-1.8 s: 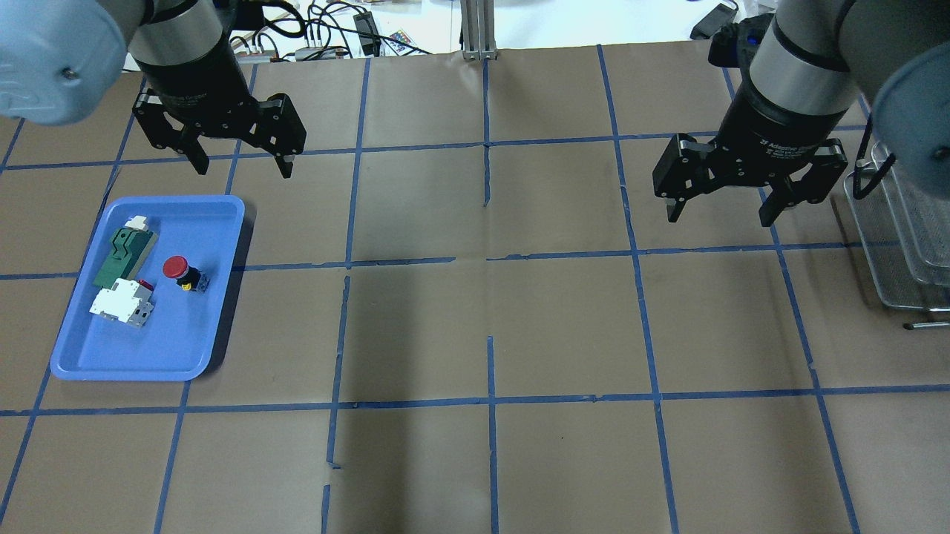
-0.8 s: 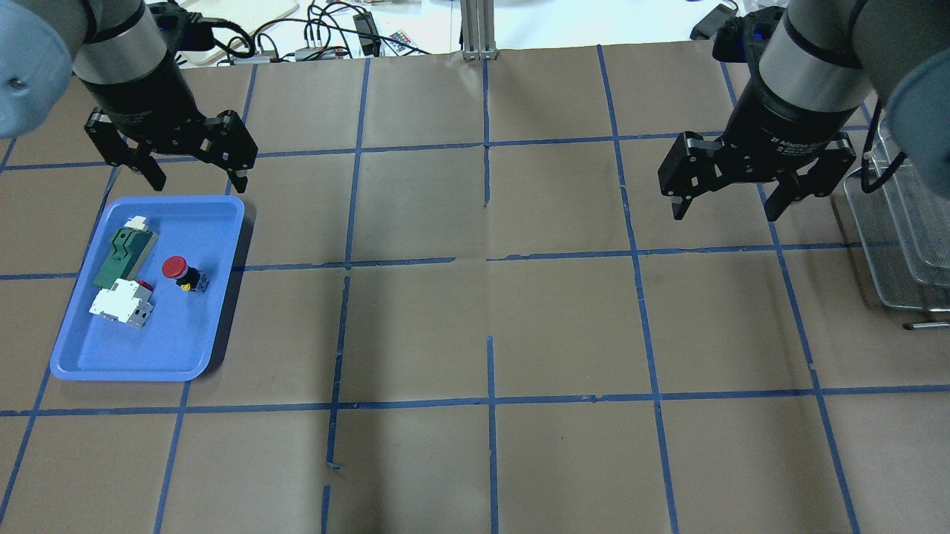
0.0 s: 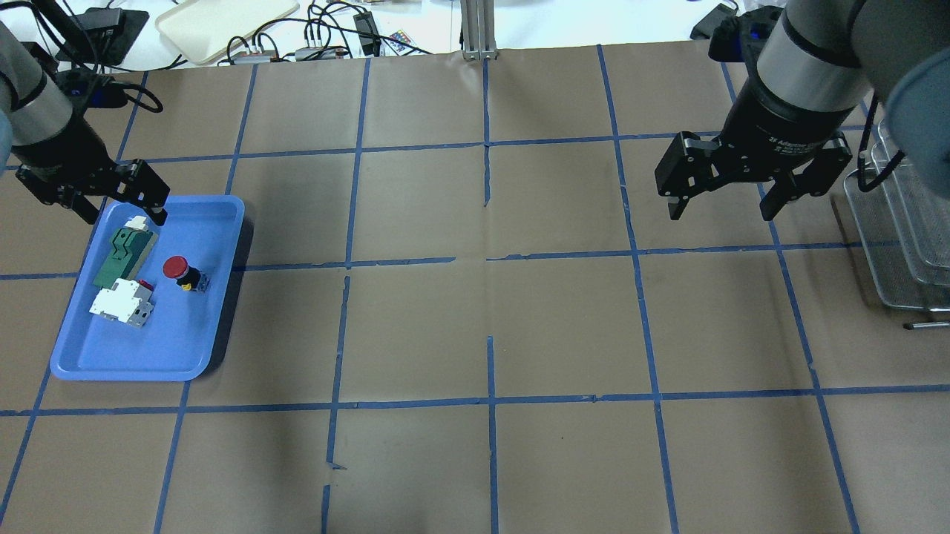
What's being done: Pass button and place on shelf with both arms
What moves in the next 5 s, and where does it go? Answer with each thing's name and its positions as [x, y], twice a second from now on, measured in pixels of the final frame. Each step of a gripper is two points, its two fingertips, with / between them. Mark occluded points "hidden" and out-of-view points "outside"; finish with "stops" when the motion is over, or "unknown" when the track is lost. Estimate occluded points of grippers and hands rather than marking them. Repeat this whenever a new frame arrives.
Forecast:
red push button: [184, 273] [184, 273] [184, 273] [181, 268] [206, 250] [297, 203] [425, 138] [506, 146] [538, 150] [555, 147] [570, 145]
robot's left gripper: [99, 220]/[163, 221] [141, 247]/[190, 255] [162, 264]/[206, 270] [176, 268]/[198, 271] [177, 245]/[196, 246] [283, 202]/[301, 190] [409, 141]/[420, 114] [503, 154]/[513, 124] [521, 155]/[527, 124] [539, 151]/[544, 119] [554, 154]/[558, 121]
robot's right gripper: [677, 213]/[762, 214] [682, 213]/[768, 214] [691, 210]/[776, 213] [690, 215]/[775, 219] [690, 215]/[774, 219] [702, 209]/[786, 216] [730, 176]/[805, 208] [683, 122]/[728, 190] [673, 95]/[698, 169] [662, 78]/[675, 153] [643, 112]/[654, 188]

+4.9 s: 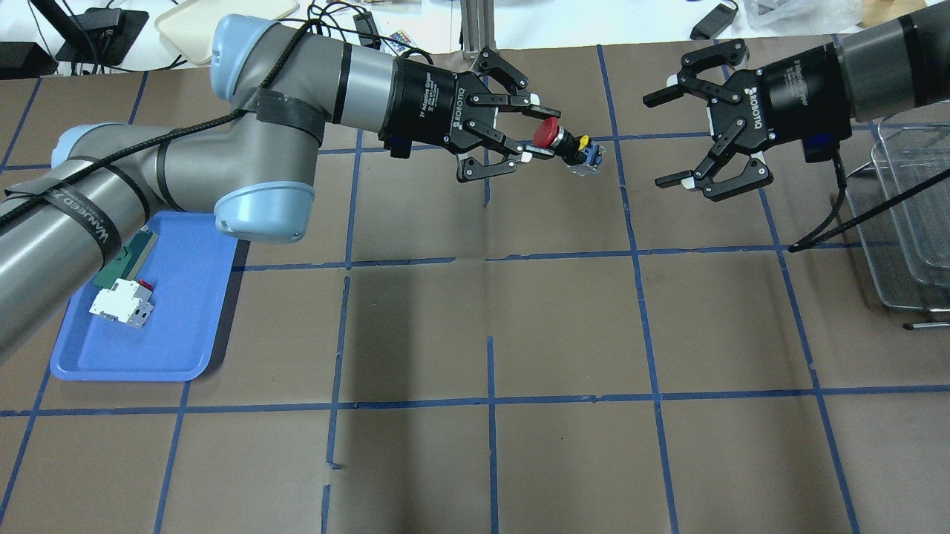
red push button: [568, 145] [574, 144] [579, 143] [584, 142] [589, 140] [590, 134] stops
robot's left gripper: [552, 152]/[557, 119] [558, 153]/[562, 120] [562, 151]/[566, 118] [569, 150]/[572, 116] [572, 148]/[573, 115] stops
robot's right gripper: [645, 106]/[656, 181] [638, 128]/[648, 204] [631, 128]/[639, 204] [627, 115]/[632, 191] [626, 118]/[631, 192] [611, 124]/[617, 197] [604, 125]/[609, 198] [605, 113]/[609, 185] [603, 112]/[606, 182] [600, 116]/[603, 178] [593, 129]/[594, 158]

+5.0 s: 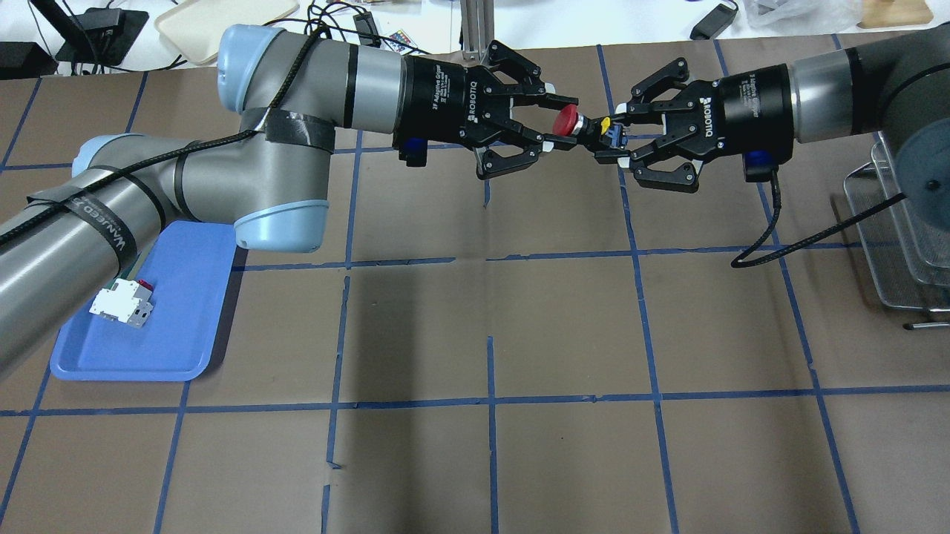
red push button: [591, 129] [591, 130] [621, 122] [684, 139] [770, 173] [871, 182] [946, 181] hidden hidden [946, 181] [946, 181]
robot's left gripper: [574, 141]/[575, 108] [574, 143]/[575, 99] [564, 146]/[567, 64] [531, 111]/[533, 27] [498, 127]/[508, 50] [471, 146]/[500, 77] [417, 177]/[472, 129] [349, 198]/[417, 182] [294, 195]/[364, 201] [259, 181]/[329, 188] [254, 180]/[324, 186]
robot's right gripper: [593, 129]/[594, 157] [593, 127]/[594, 156] [607, 119]/[607, 147] [674, 117]/[680, 144] [780, 165]/[805, 179] [906, 175]/[936, 178] outside outside outside outside [904, 143]/outside

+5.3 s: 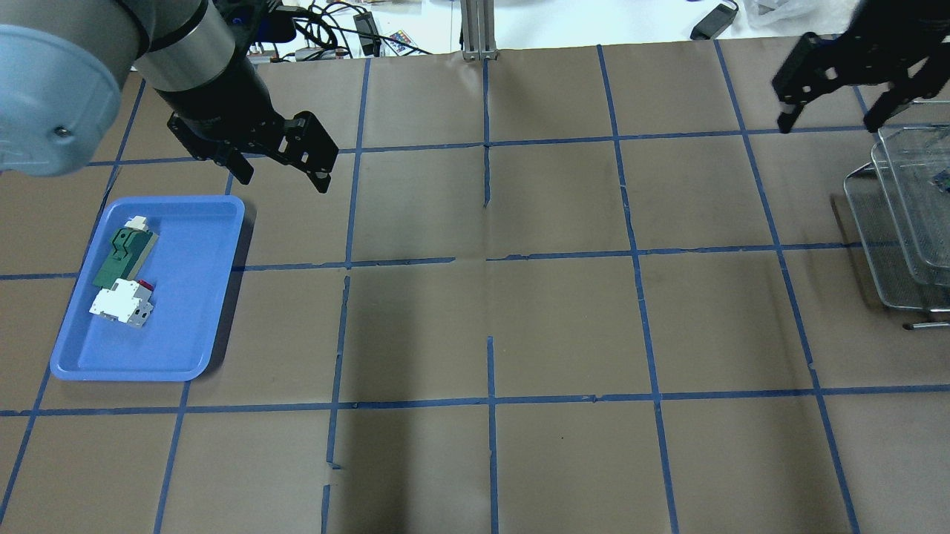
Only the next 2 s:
robot's right gripper: [795, 130]/[877, 129] [645, 197]/[725, 199] [674, 191]/[756, 196] [679, 197]/[762, 203] [677, 202]/[760, 208]

